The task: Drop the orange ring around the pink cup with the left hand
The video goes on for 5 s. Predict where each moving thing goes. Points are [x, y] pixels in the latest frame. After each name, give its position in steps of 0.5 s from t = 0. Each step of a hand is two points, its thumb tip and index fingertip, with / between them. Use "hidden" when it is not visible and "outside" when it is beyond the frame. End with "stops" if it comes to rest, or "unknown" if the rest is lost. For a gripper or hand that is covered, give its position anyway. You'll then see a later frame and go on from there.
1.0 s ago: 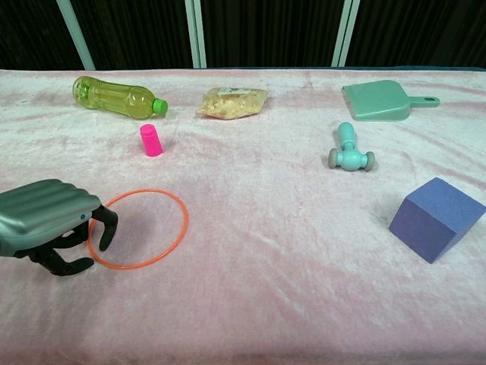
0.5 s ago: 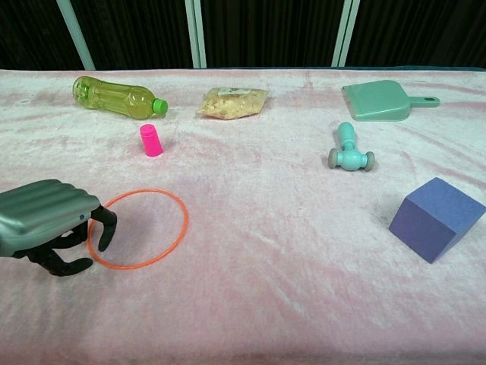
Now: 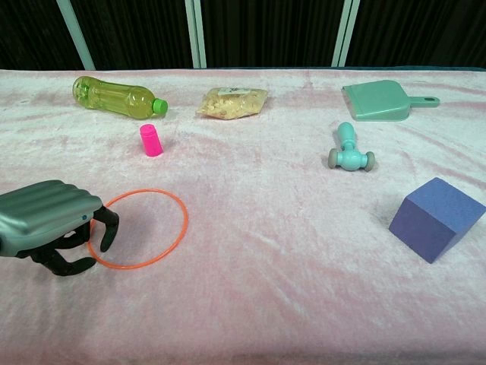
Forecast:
orange ring: [138, 229] [139, 228] [137, 226] [134, 222] [134, 206] [136, 165] [142, 130] [151, 134] [153, 150] stops
left robot hand: [95, 260]/[102, 250] [96, 259]/[101, 252] [95, 257]/[99, 253] [95, 255]/[98, 251] [97, 242]/[100, 238] [104, 200]/[107, 195] [117, 161]/[119, 156] [131, 161]/[136, 153] [137, 175]/[151, 159] [54, 140]/[76, 108] outside

